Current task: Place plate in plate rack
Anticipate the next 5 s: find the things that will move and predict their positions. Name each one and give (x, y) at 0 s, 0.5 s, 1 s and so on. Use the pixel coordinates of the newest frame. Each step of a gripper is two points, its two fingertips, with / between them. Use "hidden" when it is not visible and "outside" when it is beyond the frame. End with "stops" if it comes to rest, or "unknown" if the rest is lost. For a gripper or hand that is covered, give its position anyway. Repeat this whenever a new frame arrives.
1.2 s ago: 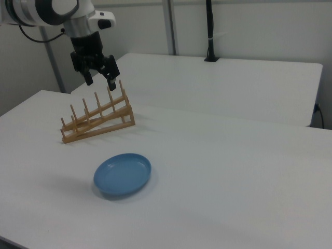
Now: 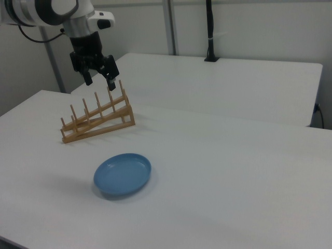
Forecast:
blue plate: (122, 174) (122, 174) (122, 174) (122, 174) (124, 172) (126, 164) (126, 137) (126, 110) (122, 81) (110, 60) (104, 61)
gripper: (112, 89)/(92, 85) (112, 105)/(85, 104) (134, 144)/(108, 143) (154, 168)/(130, 164) (160, 183)/(141, 176) (153, 180)/(149, 178) (156, 161)/(153, 160) (155, 123)/(154, 123) (142, 75)/(141, 75) (114, 47)/(113, 48) (104, 53)/(104, 53)

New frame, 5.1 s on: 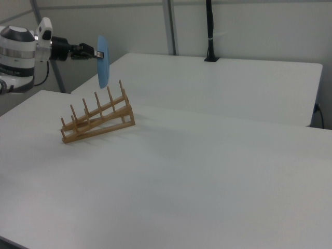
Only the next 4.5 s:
blue plate: (103, 62) (100, 67) (98, 73) (100, 77) (102, 83) (104, 89) (105, 94) stops
gripper: (103, 55)/(103, 56) (98, 62)/(98, 62) (98, 67)/(98, 67) (100, 71)/(100, 71) (102, 73)/(100, 74) (103, 71)/(98, 75) (101, 69)/(92, 72) (87, 63)/(77, 56) (67, 79)/(60, 69) (87, 94)/(76, 81)

